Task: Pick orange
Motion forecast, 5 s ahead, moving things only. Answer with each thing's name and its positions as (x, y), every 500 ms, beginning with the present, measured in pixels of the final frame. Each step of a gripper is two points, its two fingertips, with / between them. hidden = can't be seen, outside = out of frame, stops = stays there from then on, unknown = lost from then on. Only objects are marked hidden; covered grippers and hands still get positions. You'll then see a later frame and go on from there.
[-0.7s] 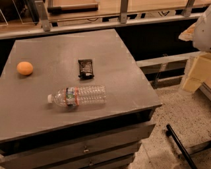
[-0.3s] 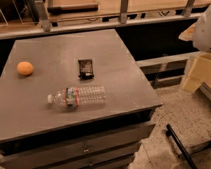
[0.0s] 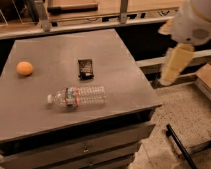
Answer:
robot gripper with yellow fingers: (164, 83)/(159, 31) (109, 67)/(98, 22) (75, 60)/(59, 18) (74, 60)/(59, 17) (65, 58)/(53, 16) (52, 56)/(43, 17) (38, 58)/(29, 24) (37, 59)/(27, 25) (36, 65)/(25, 33) (34, 73)/(22, 43) (30, 78)/(20, 48)

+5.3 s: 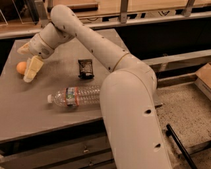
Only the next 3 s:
orange: (25, 68) (25, 68) (24, 68) (24, 68) (23, 68) (23, 62) (25, 50)
robot gripper with yellow fingers: (27, 81)/(18, 51) (27, 82)/(19, 52) (25, 81)/(19, 56) (23, 79)/(18, 60) (20, 77)/(17, 64) (20, 70)/(15, 57) (22, 61)/(17, 45)

